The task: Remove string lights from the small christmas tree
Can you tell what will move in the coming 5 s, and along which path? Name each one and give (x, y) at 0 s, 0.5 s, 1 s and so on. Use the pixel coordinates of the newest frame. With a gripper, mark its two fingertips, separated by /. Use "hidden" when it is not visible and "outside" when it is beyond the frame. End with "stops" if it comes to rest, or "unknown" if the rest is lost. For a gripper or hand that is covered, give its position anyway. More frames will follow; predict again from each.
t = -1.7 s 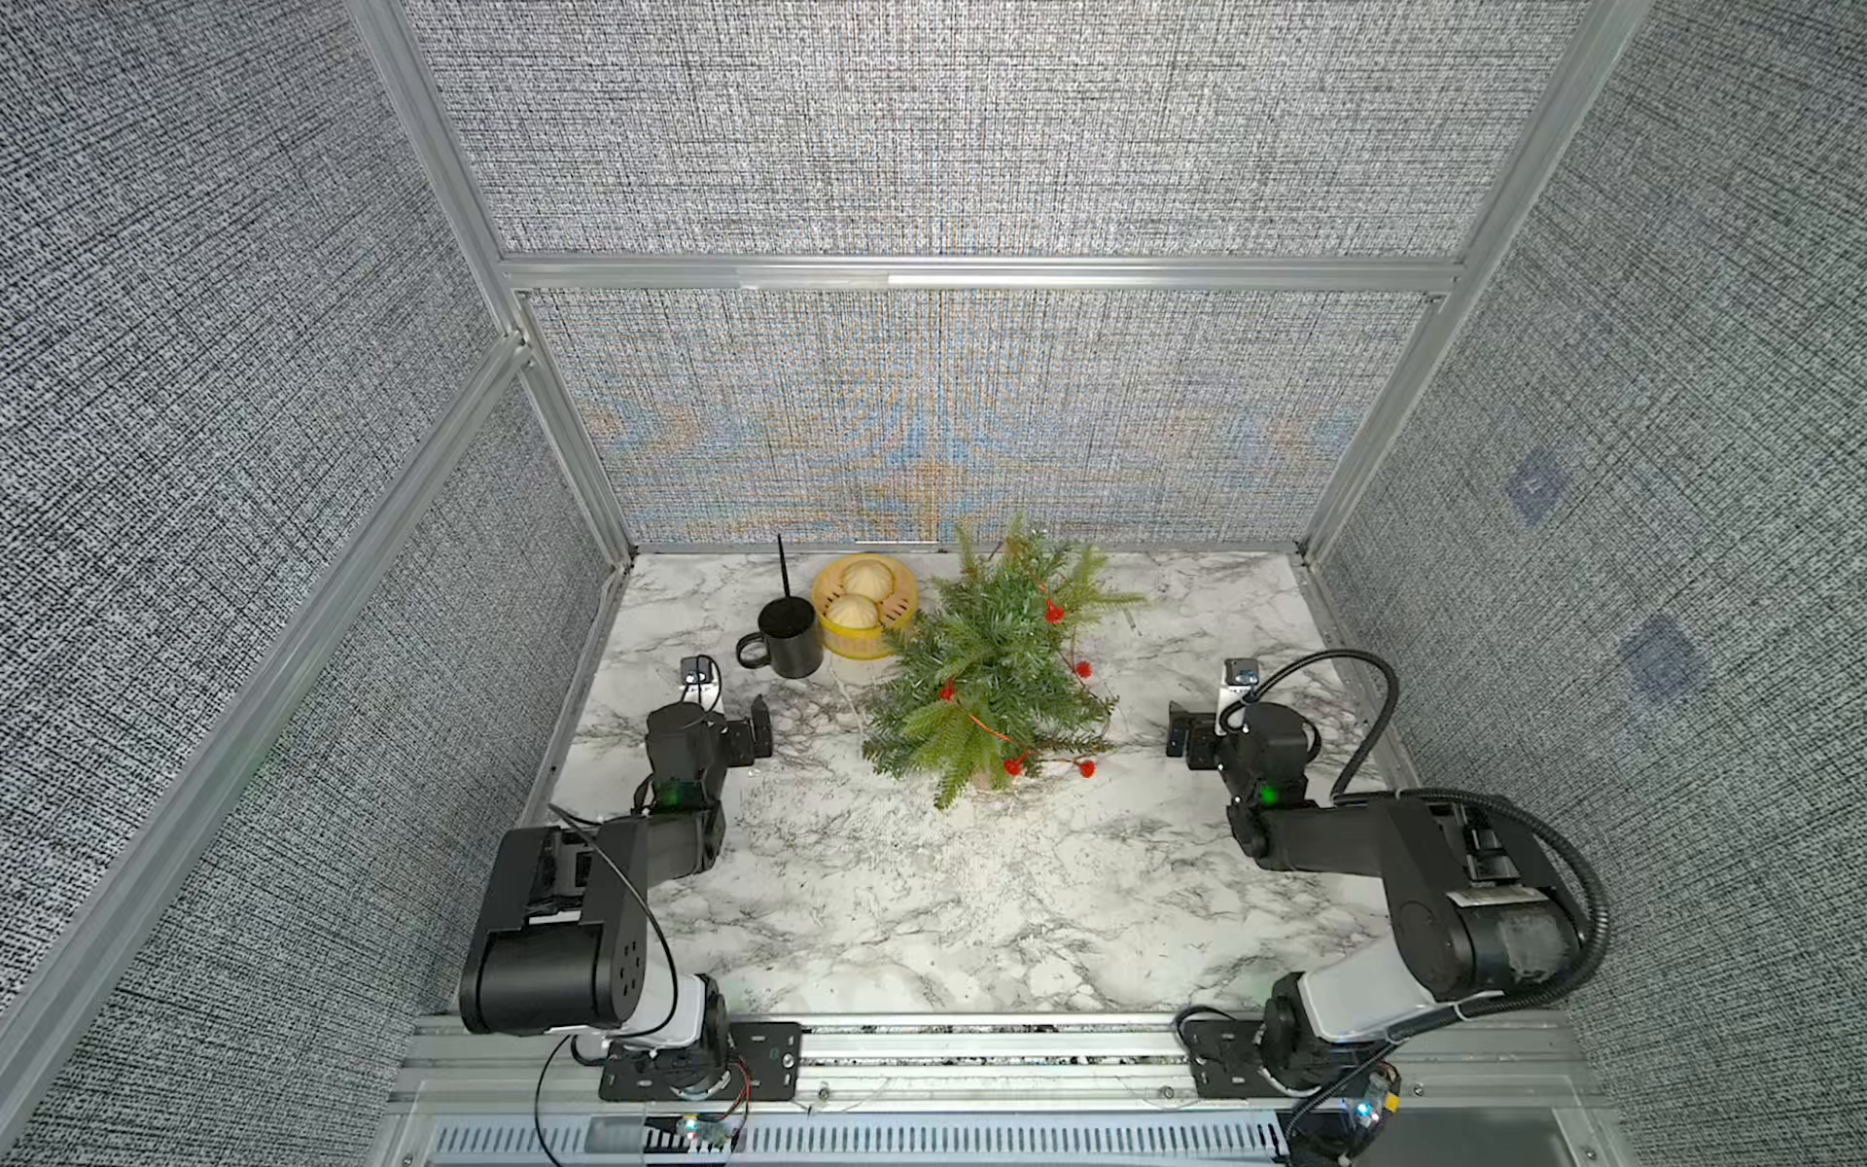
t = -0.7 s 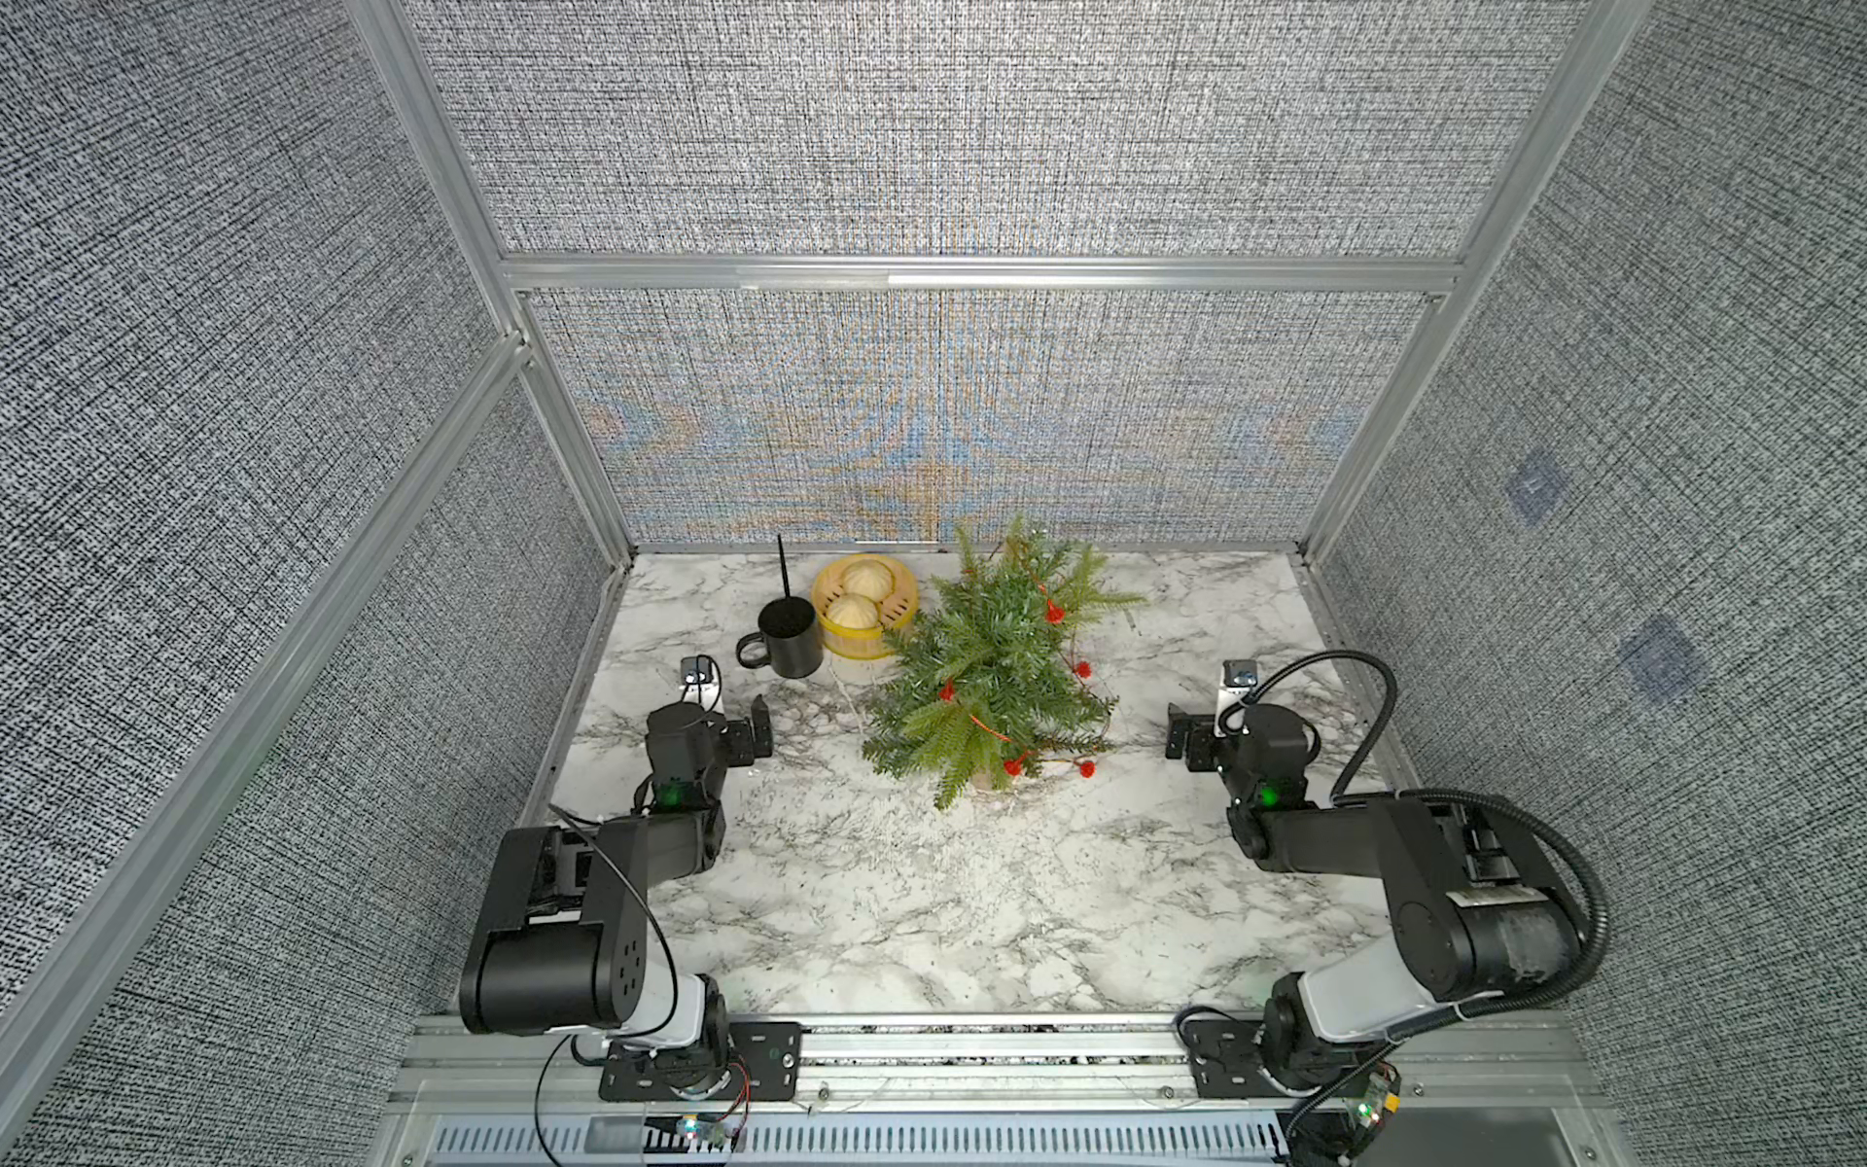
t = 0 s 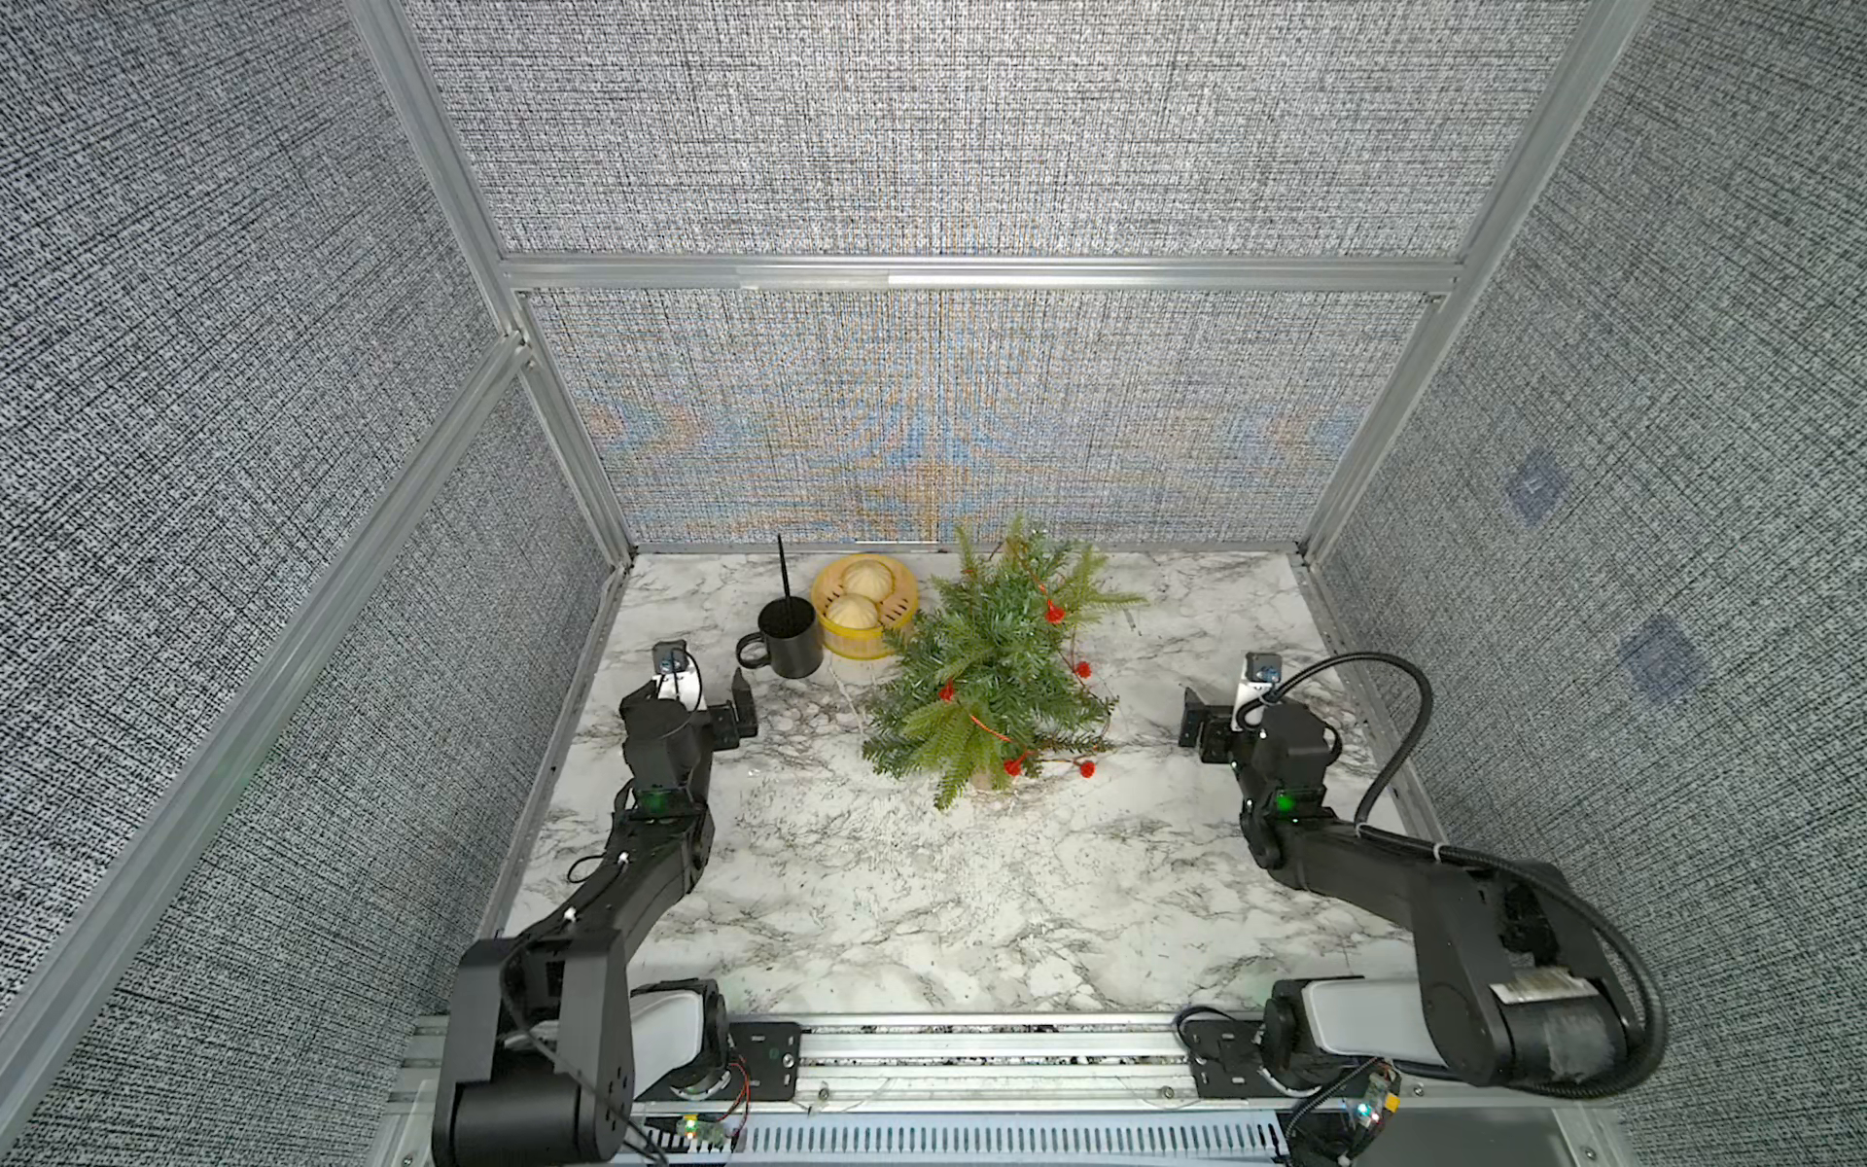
robot's left gripper: (660, 682)/(738, 674) (717, 675)/(776, 662) (820, 640)/(861, 659) (866, 627)/(897, 657) (880, 619)/(907, 646) (893, 622)/(919, 648) (899, 629)/(924, 655) (901, 632)/(927, 658) (909, 632)/(935, 658) stops
robot's right gripper: (1188, 691)/(1263, 693) (1160, 660)/(1215, 663) (1139, 677)/(1162, 657) (1090, 654)/(1099, 638) (1062, 621)/(1072, 611) (1039, 618)/(1050, 609) (1031, 619)/(1046, 608) (1032, 615)/(1042, 607) (1040, 609)/(1044, 606) (1036, 582)/(1040, 579) (1012, 541)/(1016, 538)

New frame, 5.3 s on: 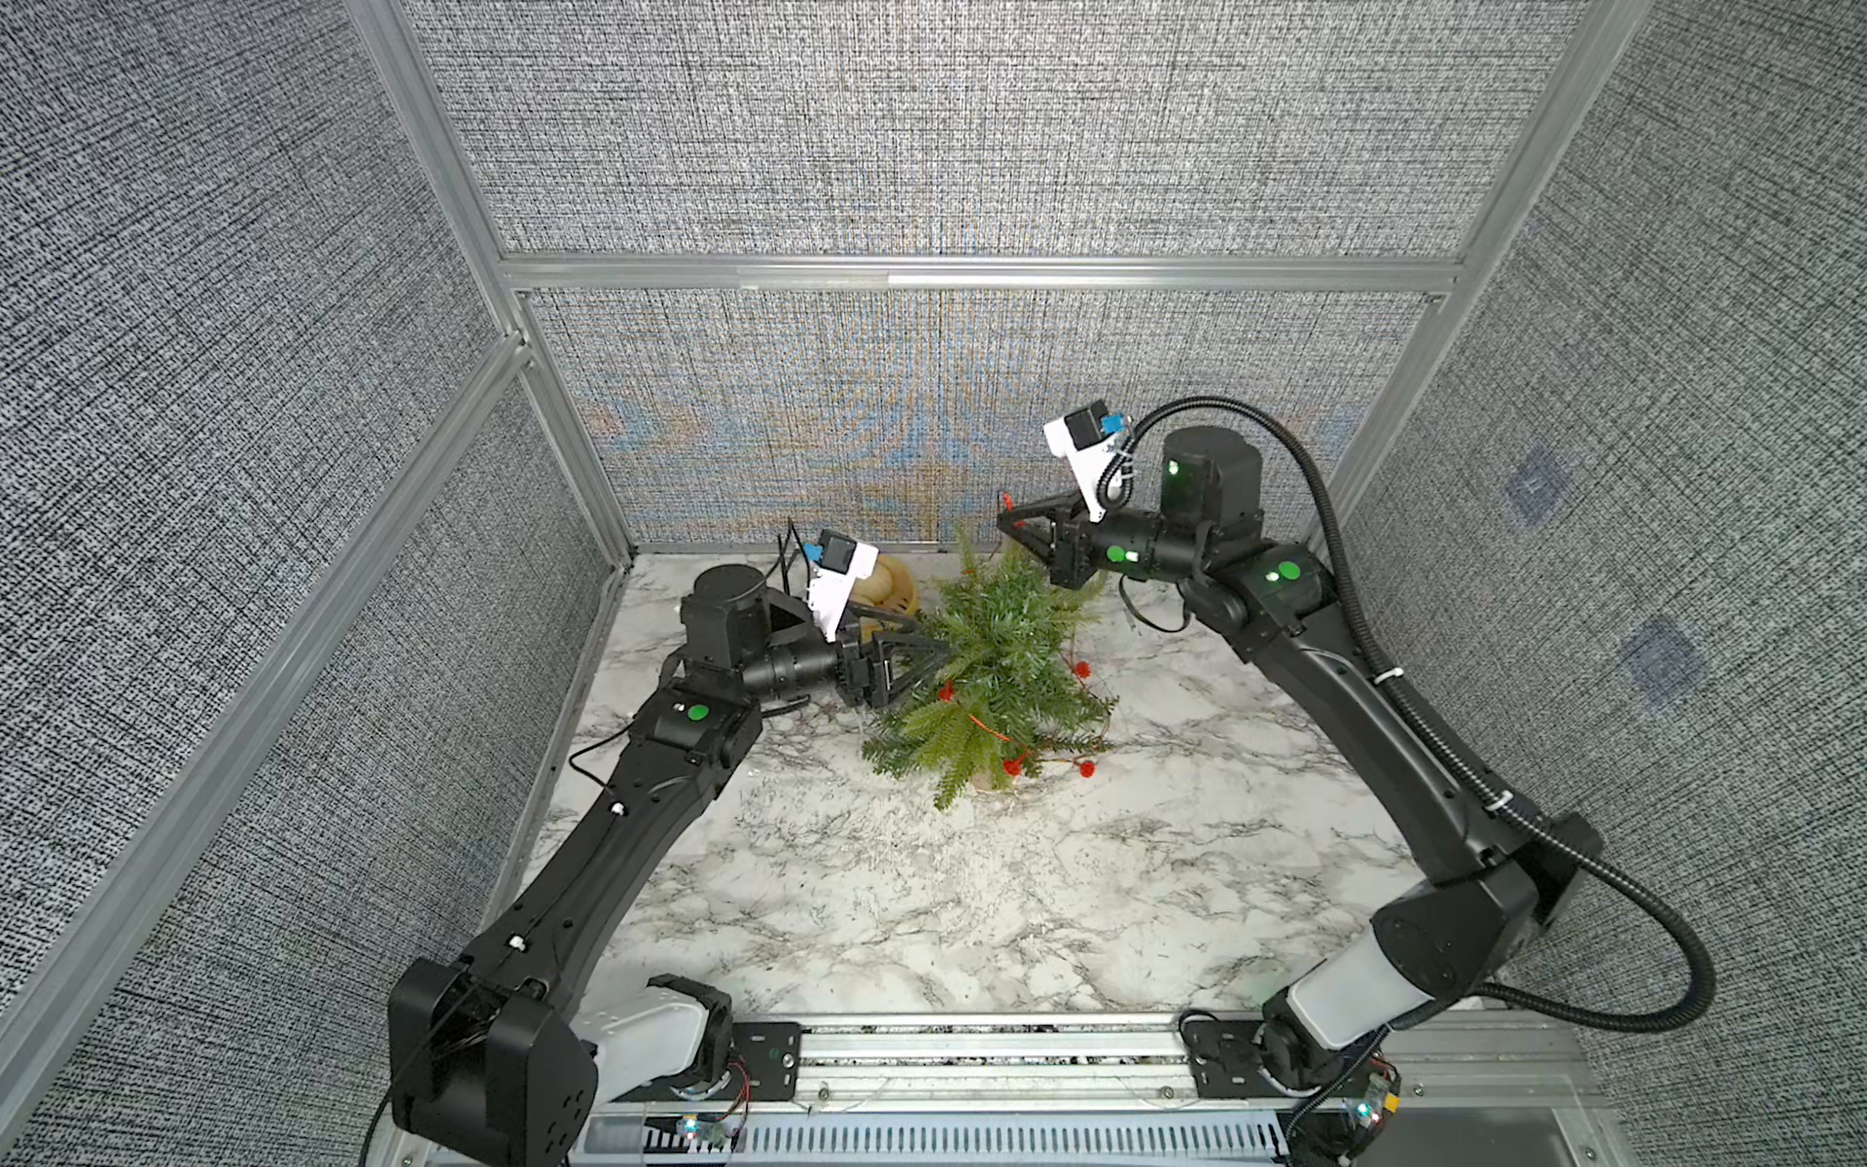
red ball string lights: (1027, 671) (1027, 668) (1031, 666) (1039, 664) (1050, 664) (1065, 671) (1072, 678) (1064, 674) (1075, 683) (1097, 686) (1117, 686)
robot's left gripper: (917, 623)/(946, 649) (919, 620)/(949, 644) (919, 620)/(949, 645) (915, 621)/(946, 645) (908, 635)/(942, 652) (911, 662)/(947, 678) (916, 679)/(952, 697) (917, 685)/(954, 700) (913, 694)/(950, 702) stops
robot's right gripper: (1000, 519)/(1003, 517) (1001, 502)/(1003, 500) (1015, 479)/(1018, 478) (1064, 473)/(1068, 472) (1130, 485)/(1134, 484) (1193, 524)/(1198, 523) (1218, 549)/(1223, 548) (1181, 507)/(1185, 507) (1218, 542)/(1222, 542) (1292, 555)/(1297, 555) (1318, 526)/(1323, 526)

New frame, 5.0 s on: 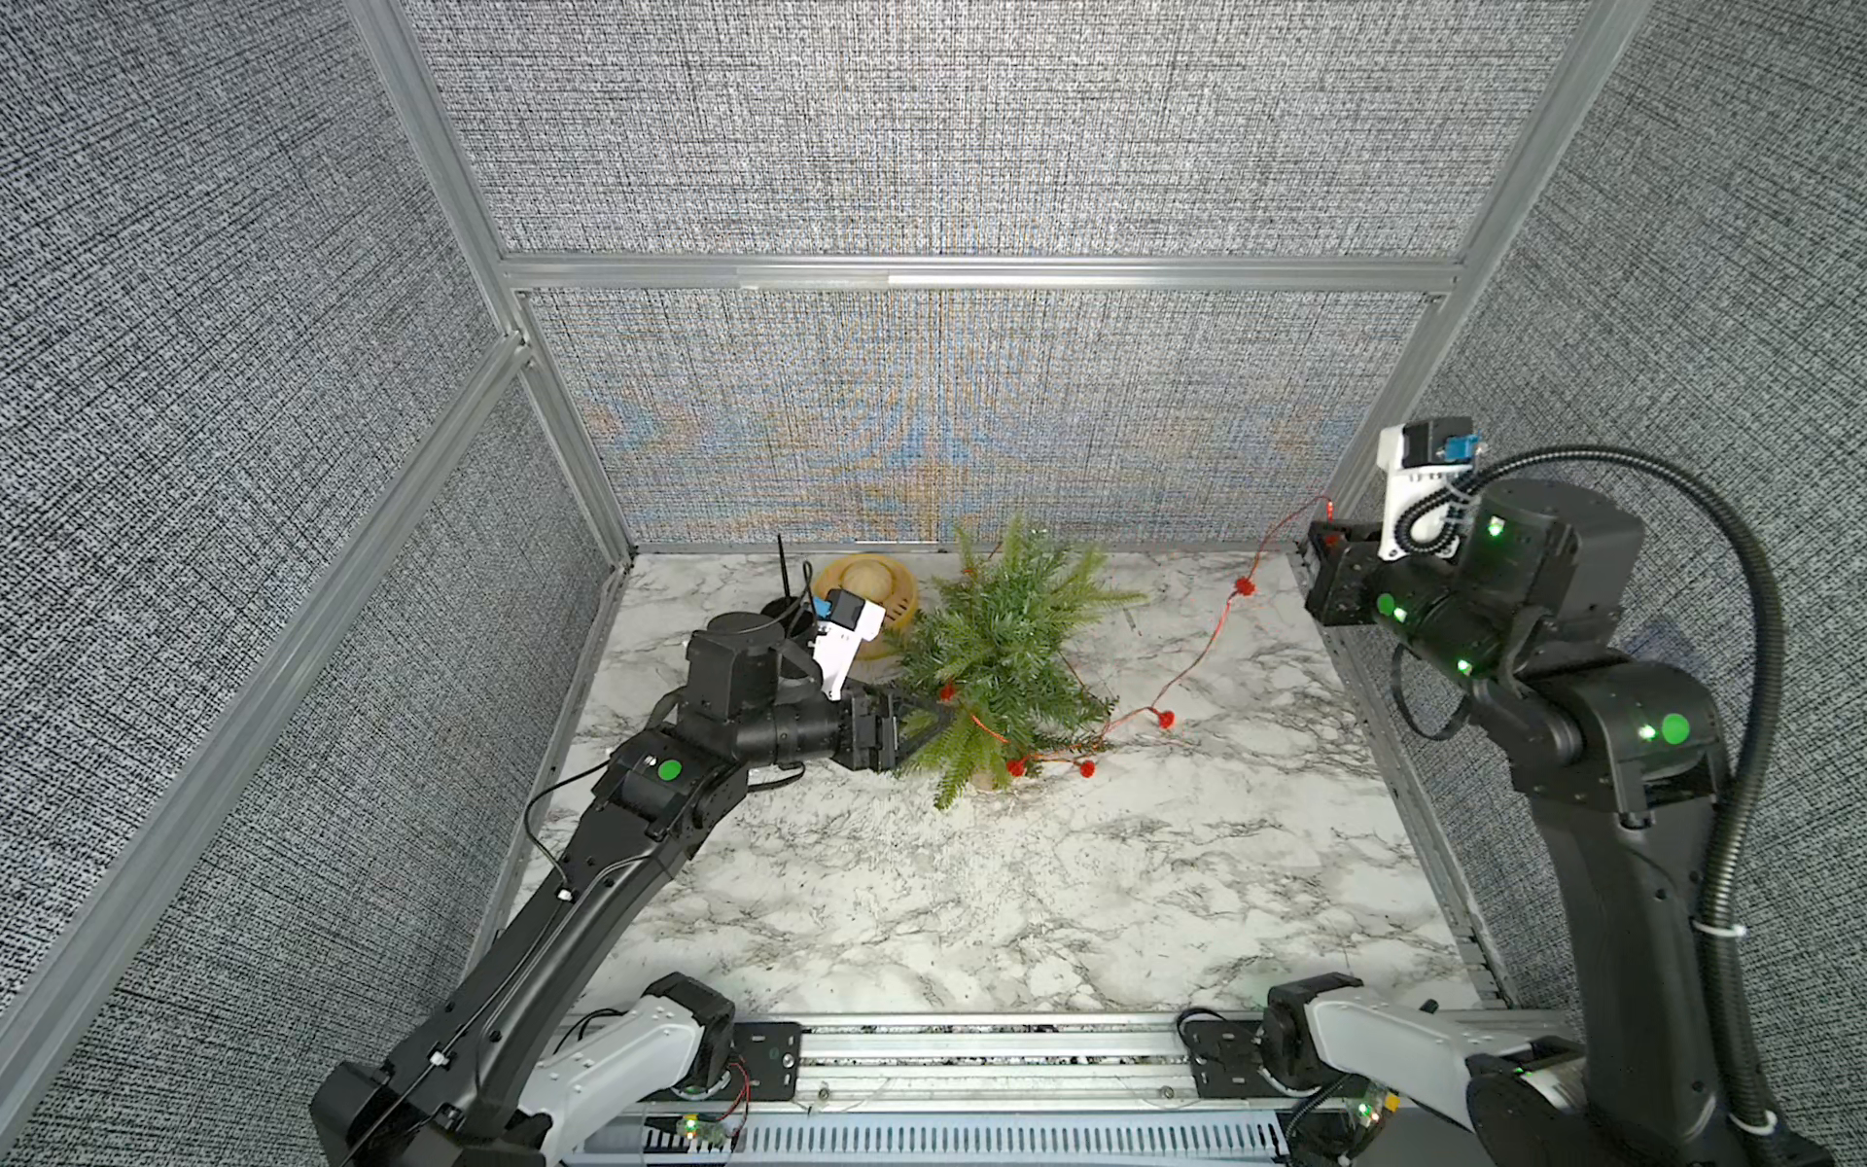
red ball string lights: (1117, 686) (1106, 724) (1082, 753) (1059, 753) (1053, 753) (1048, 753) (1047, 752) (1045, 749) (1051, 746) (1067, 739) (1064, 736)
robot's left gripper: (914, 705)/(950, 717) (912, 706)/(948, 720) (910, 705)/(946, 721) (909, 701)/(946, 716) (912, 689)/(950, 702) (915, 680)/(954, 693) (910, 684)/(950, 696) (909, 687)/(949, 699) (902, 719)/(941, 722) (930, 734)/(967, 737) (956, 737)/(995, 737)
robot's right gripper: (1318, 526)/(1323, 526) (1298, 654)/(1302, 654) (1234, 764)/(1237, 765) (1181, 783)/(1184, 784) (1159, 787)/(1185, 794) (1129, 781)/(1162, 781) (1099, 794)/(1128, 782) (1079, 769)/(1107, 756) (1101, 741)/(1107, 739) (1135, 719)/(1137, 719) (1140, 718)/(1142, 717)

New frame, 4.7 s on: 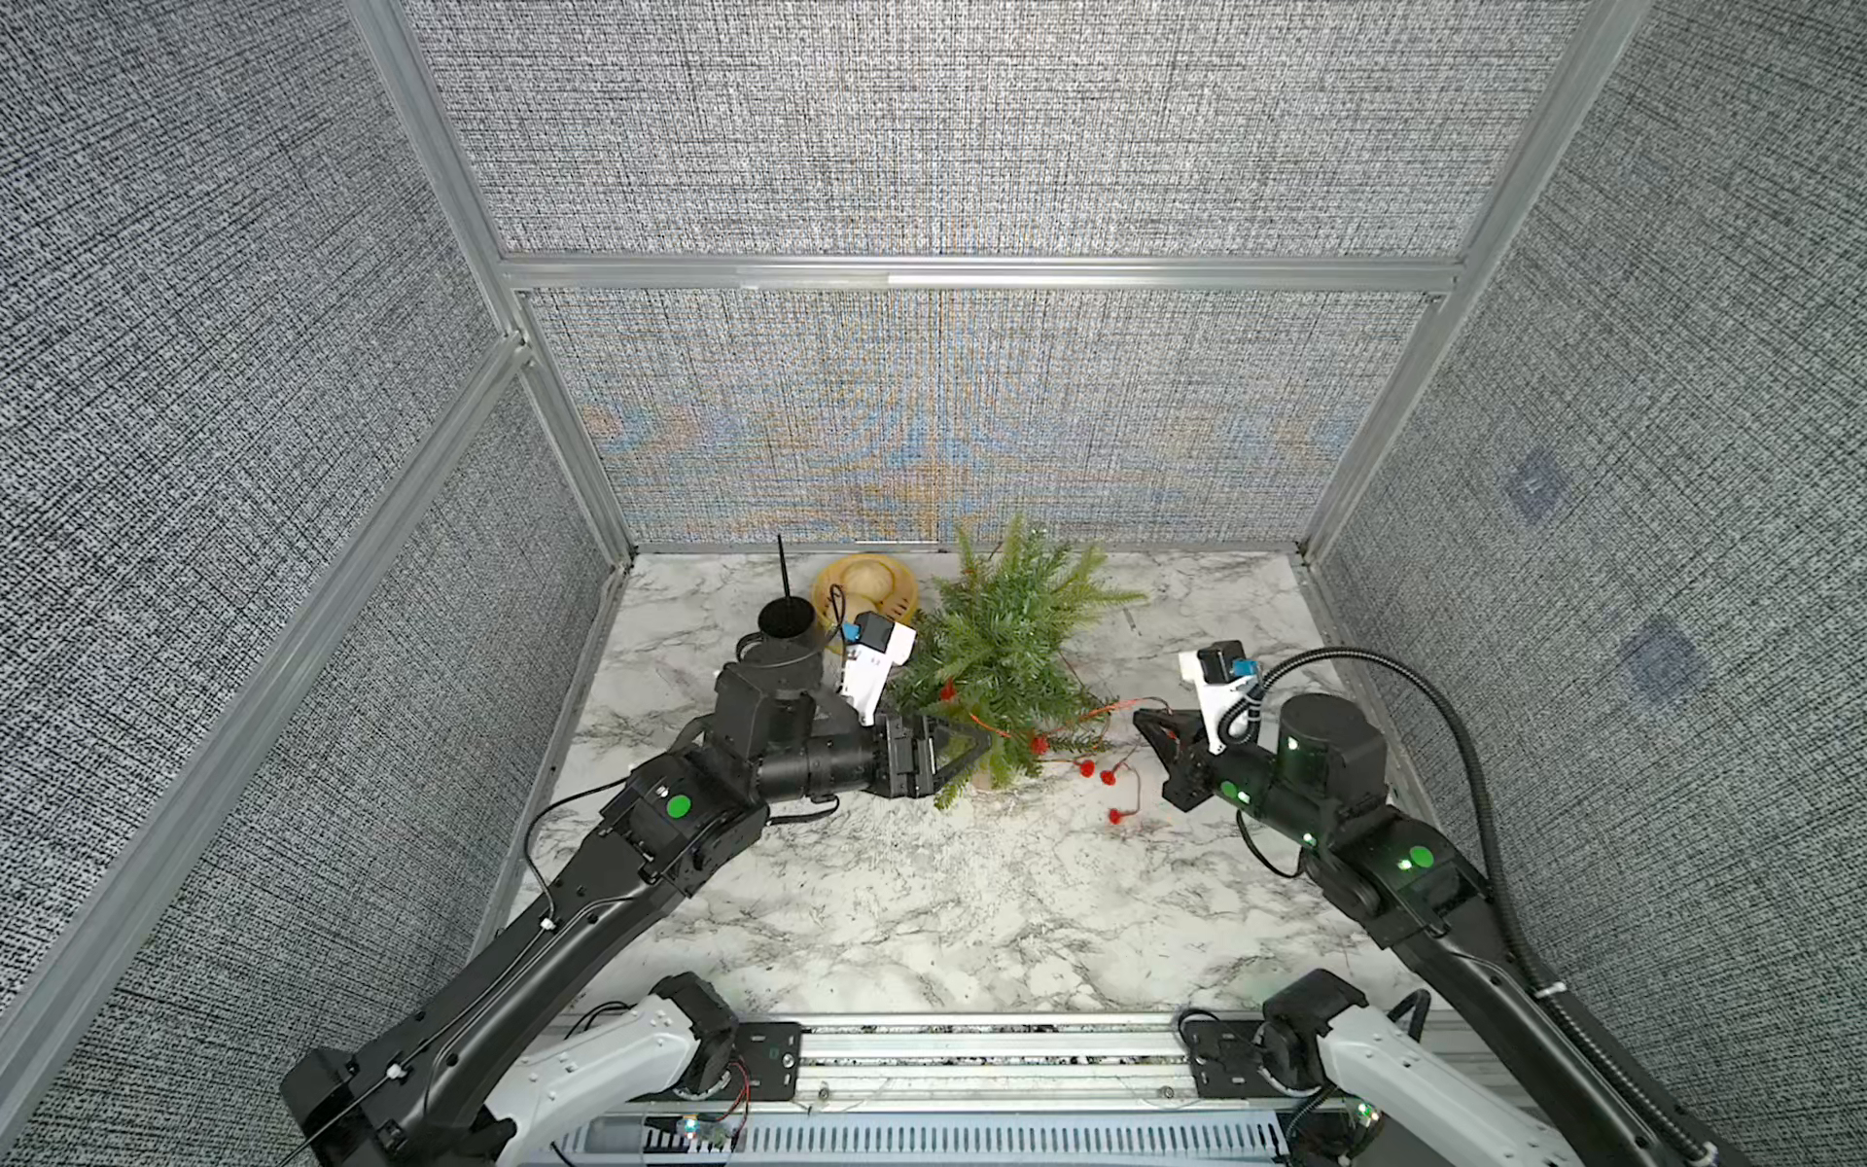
red ball string lights: (1065, 738) (1063, 735) (1062, 734) (1062, 742) (1050, 746) (1042, 747) (1033, 750) (1023, 753) (1006, 756) stops
robot's left gripper: (950, 737)/(988, 741) (963, 733)/(1000, 730) (969, 722)/(1005, 710) (975, 732)/(1004, 718) (985, 726)/(1000, 718) (979, 724)/(989, 718) (984, 725)/(986, 724) (966, 737)/(968, 736) (940, 728)/(942, 728) (937, 720)/(938, 719) (935, 713)/(937, 713)
robot's right gripper: (1134, 717)/(1136, 716) (1146, 711)/(1147, 709) (1127, 707)/(1129, 704) (1113, 709)/(1115, 706) (1102, 717)/(1103, 714) (1081, 726)/(1082, 723) (1077, 727)/(1078, 725) (1051, 735)/(1053, 732) (1030, 737)/(1032, 735) stops

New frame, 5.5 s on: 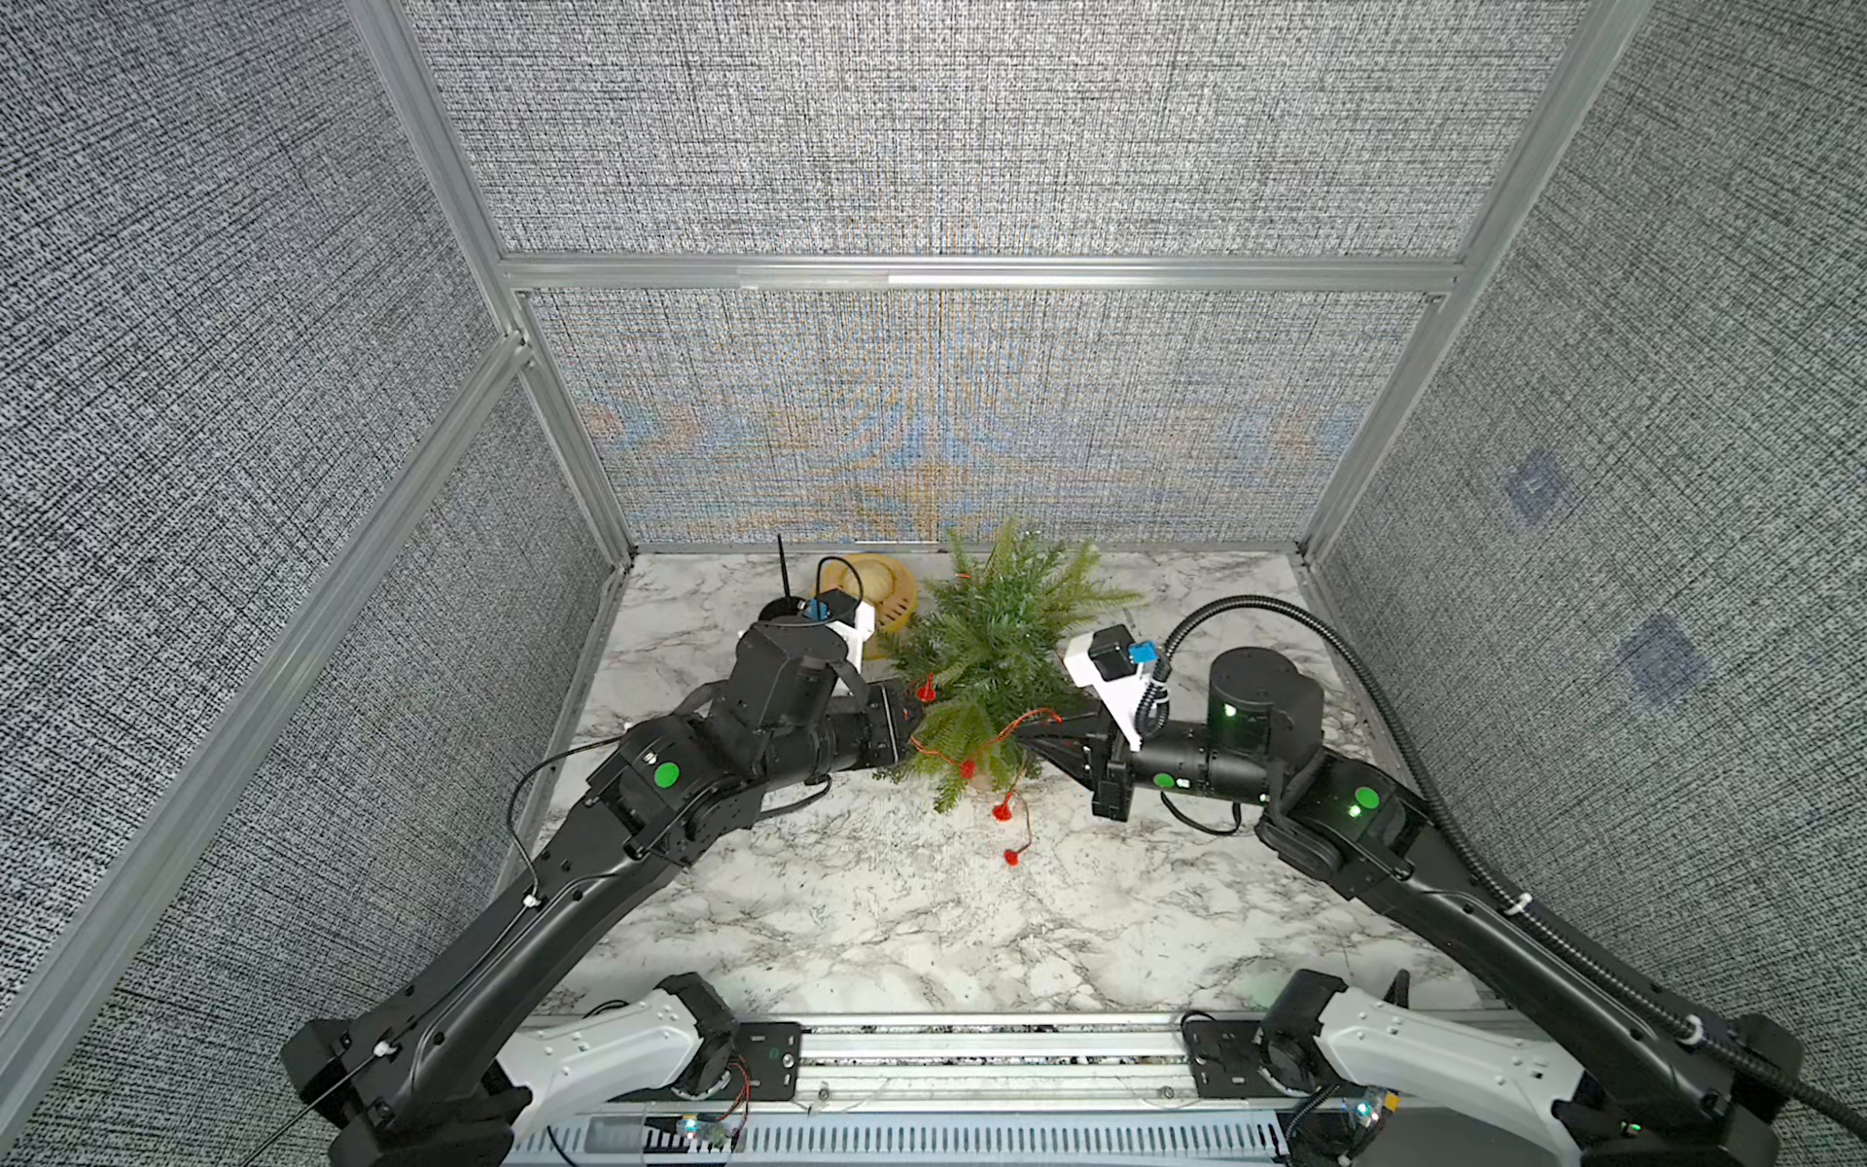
red ball string lights: (989, 753) (977, 761) (977, 757) (975, 753) (971, 753) (961, 759) (946, 769) (944, 747) (937, 735) (925, 731) (902, 741)
robot's left gripper: (920, 712)/(922, 711) (910, 716)/(912, 716) (908, 708)/(910, 708) (910, 704)/(912, 704) (913, 701)/(915, 701) (903, 705)/(905, 705) (902, 697)/(904, 697) (913, 687)/(915, 686) (908, 674)/(910, 674) (898, 669)/(900, 669) (872, 662)/(874, 661)
robot's right gripper: (1015, 736)/(1016, 733) (1003, 761)/(1003, 758) (999, 749)/(1000, 747) (991, 744)/(991, 742) (989, 730)/(990, 727) (958, 764)/(959, 761) (944, 770)/(944, 767) (944, 734)/(945, 731) (926, 720)/(927, 717) (907, 715)/(908, 712) (877, 772)/(878, 769)

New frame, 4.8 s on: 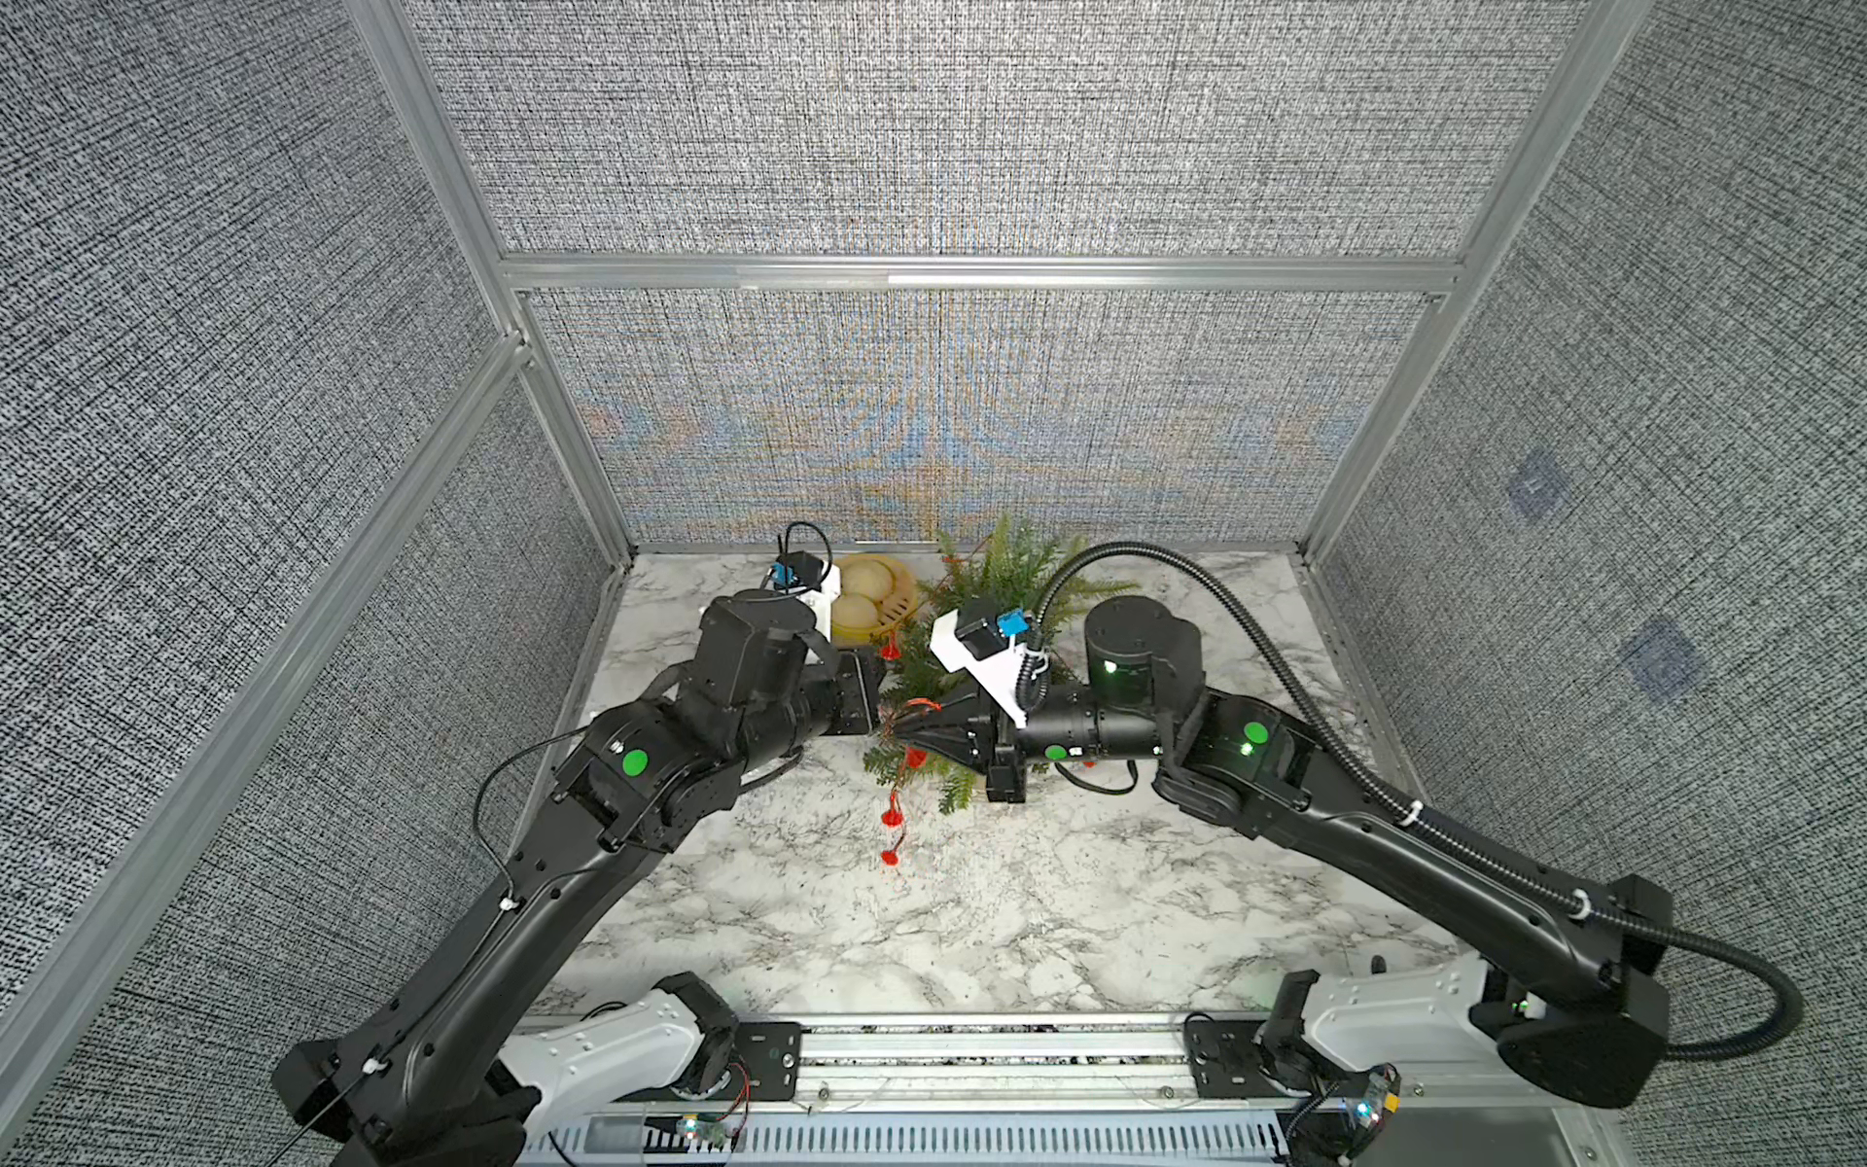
red ball string lights: (913, 732) (886, 754) (874, 731) (882, 731) (888, 735) (884, 730) (878, 738) (875, 712) (884, 697) stops
robot's left gripper: (881, 666)/(883, 666) (854, 657)/(856, 657) (826, 632)/(828, 632) (843, 619)/(845, 619) (845, 615)/(847, 615) (841, 607)/(844, 607) (837, 608)/(840, 608) (838, 607)/(840, 607) (835, 573)/(838, 572) (828, 534)/(831, 533) (822, 532)/(824, 532)
robot's right gripper: (895, 732)/(895, 729) (851, 802)/(851, 799) (808, 789)/(809, 787) (819, 802)/(829, 760) (852, 804)/(865, 748) (829, 789)/(846, 728) (828, 824)/(842, 732) (845, 817)/(859, 723) (877, 757)/(906, 675) (934, 695)/(975, 618) (980, 664)/(1029, 601)

